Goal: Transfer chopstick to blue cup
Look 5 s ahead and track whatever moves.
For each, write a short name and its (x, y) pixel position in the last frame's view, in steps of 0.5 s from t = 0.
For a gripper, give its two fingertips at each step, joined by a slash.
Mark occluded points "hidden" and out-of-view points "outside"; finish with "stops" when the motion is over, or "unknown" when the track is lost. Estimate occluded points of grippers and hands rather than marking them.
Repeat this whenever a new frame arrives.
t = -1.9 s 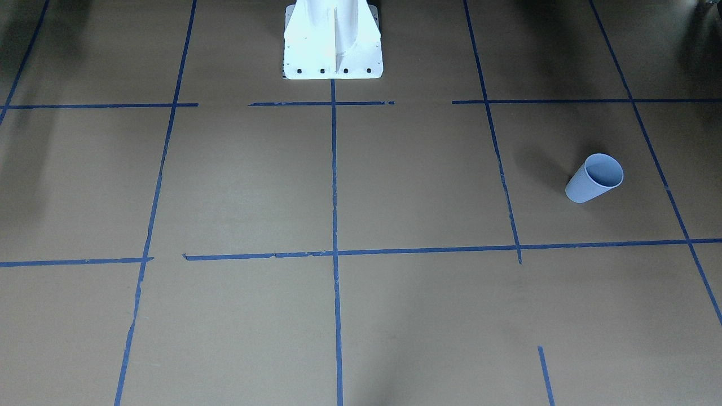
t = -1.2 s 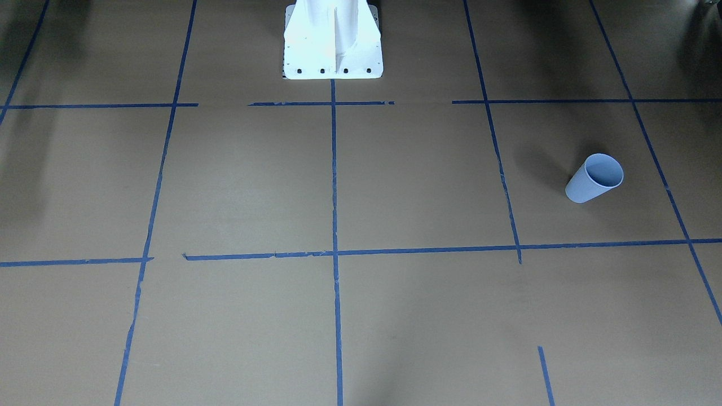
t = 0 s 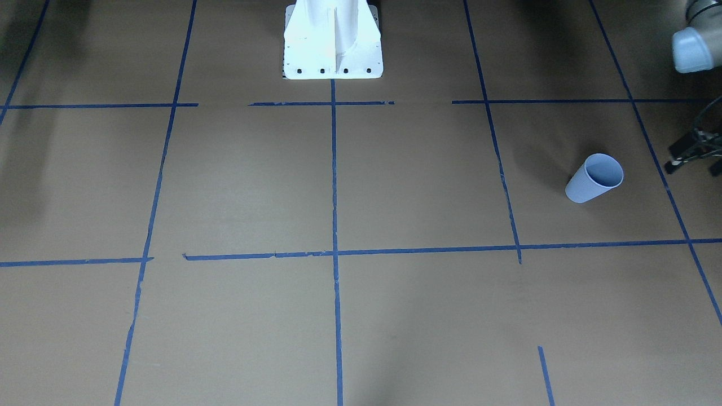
blue cup: (593, 178) (593, 178) (593, 178) (593, 178) (592, 179) (590, 179) (548, 185) (460, 182) (371, 176) (354, 178) (338, 179)
robot's left gripper: (712, 174)/(669, 172) (653, 175)/(615, 174) (641, 174)/(604, 173) (633, 175)/(599, 175) (613, 180)/(607, 180) (607, 181)/(605, 181) (567, 190)/(565, 190) (448, 185)/(446, 185) (369, 180)/(367, 180) (352, 183)/(350, 183) (353, 183)/(349, 183)

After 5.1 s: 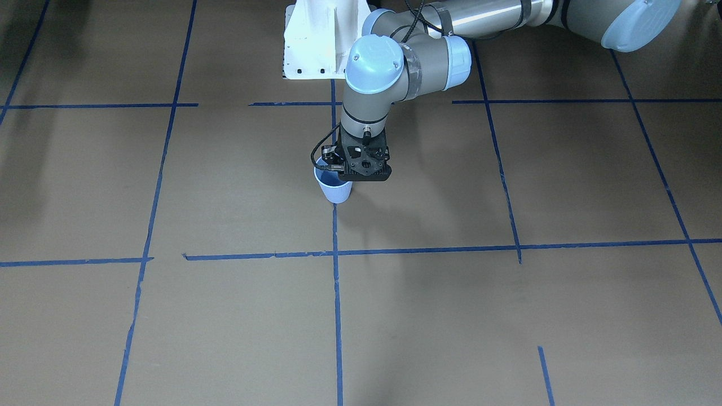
robot's left gripper: (354, 183)/(349, 183) (368, 183)/(340, 183) (452, 197)/(410, 192) (618, 214)/(571, 204) outside/(720, 170) outside stops

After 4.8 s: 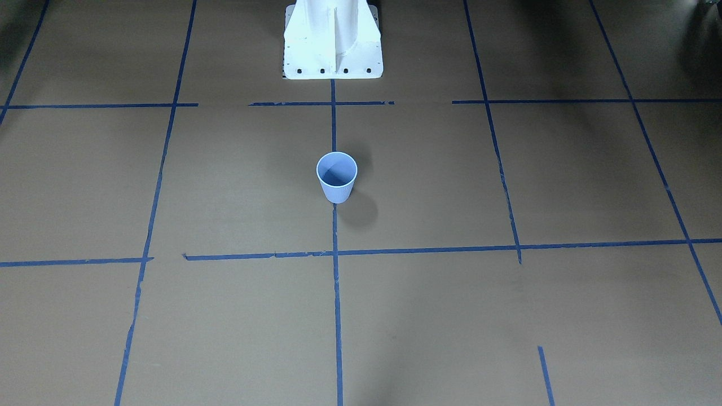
pink chopstick: hidden hidden hidden hidden hidden (16, 165) (145, 168) (286, 168) (319, 175) (329, 183) (331, 187)
robot's right gripper: outside outside outside outside outside outside (180, 181)/(175, 181) (294, 181)/(288, 181) (331, 192)/(325, 192) (334, 201)/(329, 200) (330, 201)/(325, 201)

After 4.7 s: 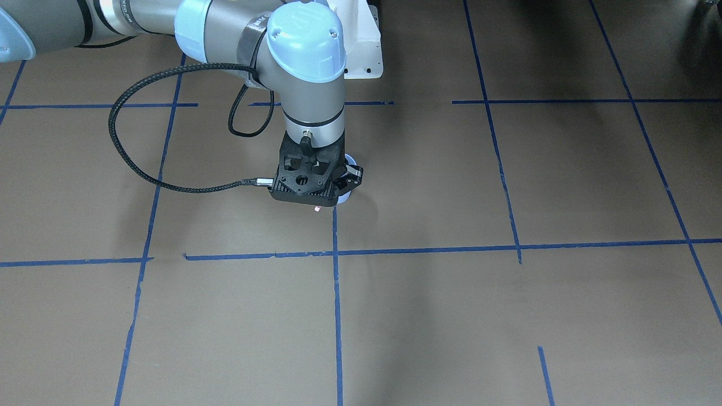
robot's right gripper: (331, 202)/(326, 201) (330, 201)/(325, 200) (337, 200)/(318, 198) (353, 196)/(304, 191) (330, 202)/(279, 200) (212, 233)/(156, 239) (40, 228)/outside outside outside stops

